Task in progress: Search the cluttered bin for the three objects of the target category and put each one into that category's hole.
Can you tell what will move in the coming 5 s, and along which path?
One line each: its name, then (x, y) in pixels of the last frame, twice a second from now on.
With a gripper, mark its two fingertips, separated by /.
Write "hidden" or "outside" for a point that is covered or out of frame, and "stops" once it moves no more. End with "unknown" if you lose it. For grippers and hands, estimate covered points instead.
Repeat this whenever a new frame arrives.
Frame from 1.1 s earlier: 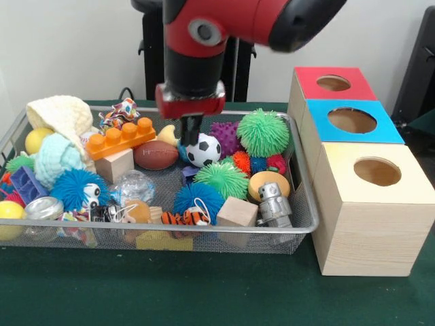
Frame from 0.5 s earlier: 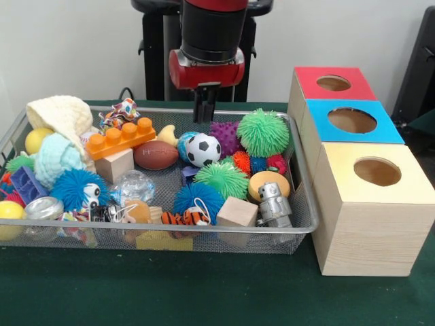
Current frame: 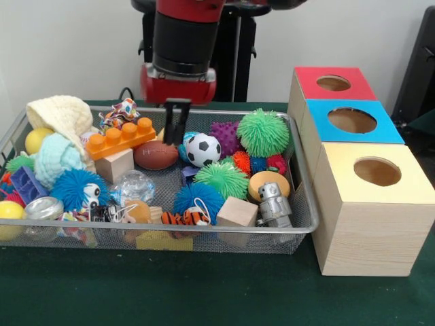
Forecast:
clear crumpled plastic: (133, 190) (133, 190) (133, 190) (133, 190) (133, 190) (132, 189) (128, 186) (126, 184) stops
gripper: (170, 144)/(170, 144) (140, 172)/(140, 172) (146, 193)/(141, 192) (162, 198)/(137, 194) (169, 200)/(144, 196) (157, 193)/(134, 189) (143, 188)/(122, 183) (142, 189)/(121, 184) (142, 190)/(121, 185) (142, 193)/(120, 187) (143, 195)/(121, 189)

